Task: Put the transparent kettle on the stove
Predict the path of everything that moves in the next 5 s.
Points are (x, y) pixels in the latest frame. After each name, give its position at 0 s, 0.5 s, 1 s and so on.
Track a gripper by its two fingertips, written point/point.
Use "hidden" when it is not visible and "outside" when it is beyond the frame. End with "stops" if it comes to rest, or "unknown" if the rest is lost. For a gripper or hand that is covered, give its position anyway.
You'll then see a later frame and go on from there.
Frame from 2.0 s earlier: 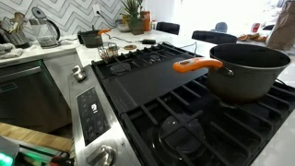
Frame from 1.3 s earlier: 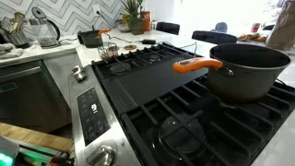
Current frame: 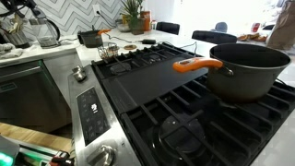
transparent glass kettle with black handle: (85, 37) (85, 37) (85, 37) (85, 37) (85, 37) (85, 37) (85, 37) (85, 37) (85, 37) (83, 34) (82, 29)
gripper: (38, 15)/(24, 17) (46, 14)/(33, 16) (57, 18)/(45, 19) (73, 27)/(62, 27) (77, 30)/(66, 30) (81, 31)/(71, 32) (82, 34)/(73, 35) (82, 35)/(78, 35) (81, 35)/(78, 35) (78, 31)/(75, 31) (77, 26)/(74, 26)

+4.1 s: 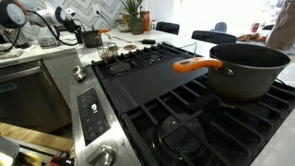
transparent glass kettle with black handle: (85, 37) (82, 32) (82, 28) (81, 23) (80, 15) (82, 8) (85, 3) (86, 1) (86, 1) (90, 1) (98, 5)
gripper: (81, 35)/(78, 35) (77, 29)/(74, 30) (77, 25)/(74, 25) (76, 18)/(73, 19) (75, 11)/(72, 11) (77, 4)/(74, 5) outside outside outside outside outside

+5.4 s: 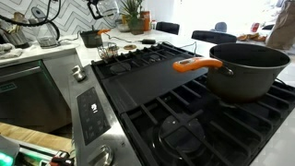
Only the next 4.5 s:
transparent glass kettle with black handle: (105, 8) (117, 19) (124, 30) (119, 39) (114, 48) (114, 50) (114, 52) stops
gripper: (97, 4)/(95, 4) (109, 16)/(108, 15) (115, 26)/(115, 25) (109, 37)/(110, 35) (104, 43)/(105, 42) (104, 45)/(104, 43) (104, 48)/(105, 46) (105, 49)/(105, 47) (103, 48)/(104, 44) (91, 40)/(91, 36)

